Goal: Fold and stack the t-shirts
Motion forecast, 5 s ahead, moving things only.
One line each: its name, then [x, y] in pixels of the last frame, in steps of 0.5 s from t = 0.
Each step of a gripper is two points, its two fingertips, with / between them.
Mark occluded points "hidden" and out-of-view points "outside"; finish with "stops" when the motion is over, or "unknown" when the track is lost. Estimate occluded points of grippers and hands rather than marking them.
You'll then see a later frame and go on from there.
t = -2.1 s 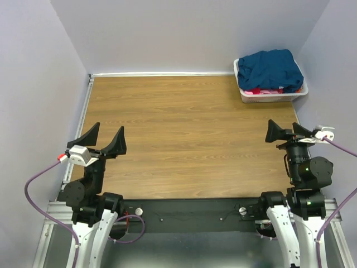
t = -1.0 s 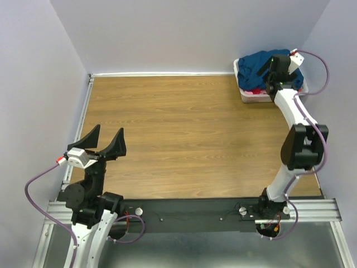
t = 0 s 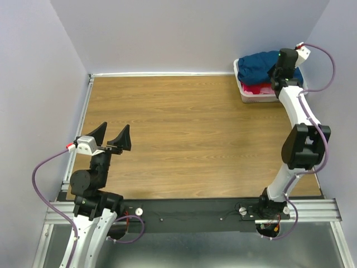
dark blue t-shirt with cartoon print: [269, 68] [258, 77] [227, 105] [197, 132] [187, 141] [187, 142] [174, 134] [164, 127] [167, 130] stops
robot's left gripper: [106, 121]/[127, 124] [103, 123]/[124, 127] [104, 124]/[125, 127] [126, 122]/[143, 121] [137, 138]/[151, 132] [133, 141]/[141, 136] [131, 109]/[131, 109] [125, 81]/[126, 80] [130, 87]/[146, 83] [156, 141]/[172, 140] [159, 155]/[172, 155]
robot's right gripper: [275, 71]/[275, 71] [214, 78]/[214, 78] [152, 118]/[166, 117] [193, 143]/[205, 142] [198, 165]/[209, 161] [198, 170]/[204, 168] [184, 160]/[184, 160] [191, 146]/[192, 146] [199, 147]/[208, 146] [207, 141]/[219, 140] [213, 146]/[225, 144]

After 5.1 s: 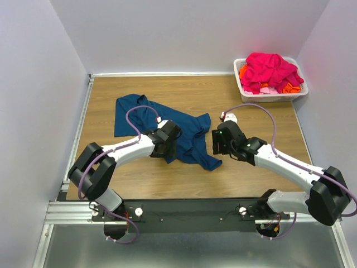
dark blue t-shirt with cartoon print: [167, 130] [167, 130] [167, 130] [167, 130] [167, 130] [168, 129] [168, 129] [167, 130] [165, 124] stops
robot's left gripper: [159, 155]/[173, 156] [160, 160]/[173, 161] [160, 158]/[174, 158] [161, 159]/[171, 159] [168, 158]/[169, 158] [161, 143]/[161, 143] [129, 125]/[129, 125] [116, 120]/[116, 120] [104, 121]/[104, 121] [109, 119]/[109, 119] [113, 125]/[113, 125]
robot's right gripper: [213, 147]/[226, 145] [214, 148]/[227, 146] [215, 148]/[227, 146] [213, 149]/[226, 147] [213, 149]/[225, 147] [209, 155]/[220, 153] [195, 153]/[205, 152] [200, 156]/[206, 155] [217, 132]/[217, 132] [221, 117]/[232, 118] [220, 137]/[230, 139]

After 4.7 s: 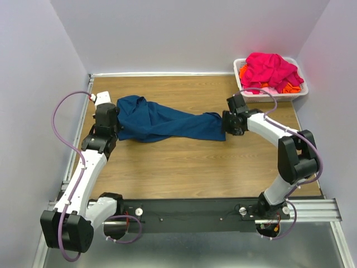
dark blue t-shirt with cartoon print: [164, 122] [164, 122] [164, 122] [164, 122] [160, 116] [152, 60] [144, 101] [166, 158] [175, 160] [176, 147] [176, 147]
robot's left gripper: [112, 121]/[112, 121] [114, 125]/[114, 125] [113, 122]/[113, 122] [112, 121]/[112, 121] [110, 103]/[110, 103] [61, 12]/[61, 12] outside [91, 62]/[91, 62] [129, 102]/[129, 102] [130, 92]/[130, 92] [128, 93]/[128, 93]
robot's right gripper: [222, 132]/[232, 134] [218, 137]/[226, 139] [221, 138]/[228, 140] [223, 137]/[225, 138] [225, 119]/[225, 119] [254, 31]/[254, 31] [303, 50]/[303, 50] [242, 85]/[242, 85] [227, 116]/[227, 116] [234, 101]/[234, 101] [234, 102]/[234, 102]

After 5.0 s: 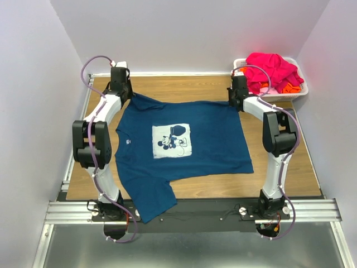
dark blue t-shirt with cartoon print: [176, 147] [176, 150] [176, 152] [176, 155] stops
robot's left gripper: [128, 93]/[128, 93] [125, 105]/[125, 105] [126, 115]/[126, 115] [128, 128]/[128, 128] [129, 128]/[129, 128] [130, 136]/[130, 136] [132, 138]/[132, 138] [137, 120]/[137, 120] [139, 118]/[139, 118] stops
robot's right gripper: [234, 102]/[234, 102] [236, 105]/[236, 105] [241, 109]/[241, 109] [243, 119]/[243, 119] [244, 122]/[244, 122] [244, 125]/[244, 125] [239, 124]/[248, 125] [203, 118]/[211, 115] [159, 136]/[163, 132] [147, 138]/[151, 132] [144, 139]/[146, 135]

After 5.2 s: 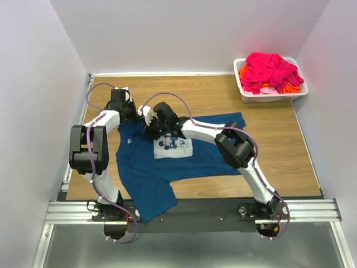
robot's left gripper: [140, 118]/[140, 118] [138, 123]/[138, 123] [135, 132]/[135, 132] [136, 146]/[136, 146] [137, 150]/[137, 150] [139, 155]/[139, 154] [133, 157]/[145, 151] [122, 129]/[132, 125] [125, 119]/[129, 117] [124, 120]/[124, 120] [119, 120]/[119, 120]
robot's right gripper: [144, 137]/[145, 137] [149, 140]/[149, 140] [155, 142]/[155, 142] [161, 145]/[161, 145] [163, 146]/[163, 146] [166, 149]/[166, 149] [168, 151]/[171, 143] [204, 114]/[215, 111] [224, 108]/[234, 111] [223, 114]/[232, 117] [231, 116]/[239, 119]

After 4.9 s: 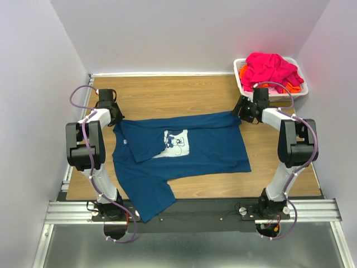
robot's left gripper: [119, 120]/[119, 120] [118, 120]/[118, 120] [112, 121]/[121, 117] [118, 132]/[123, 130] [119, 128]/[124, 126] [123, 128]/[123, 128] [122, 128]/[122, 128] [122, 128]/[122, 128] [122, 128]/[122, 128] [121, 125]/[121, 125] [120, 124]/[120, 124]
robot's right gripper: [230, 114]/[239, 118] [236, 118]/[241, 121] [236, 119]/[242, 123] [236, 120]/[242, 123] [236, 120]/[241, 123] [236, 120]/[242, 123] [236, 121]/[242, 124] [237, 123]/[240, 125] [240, 124]/[240, 124] stops

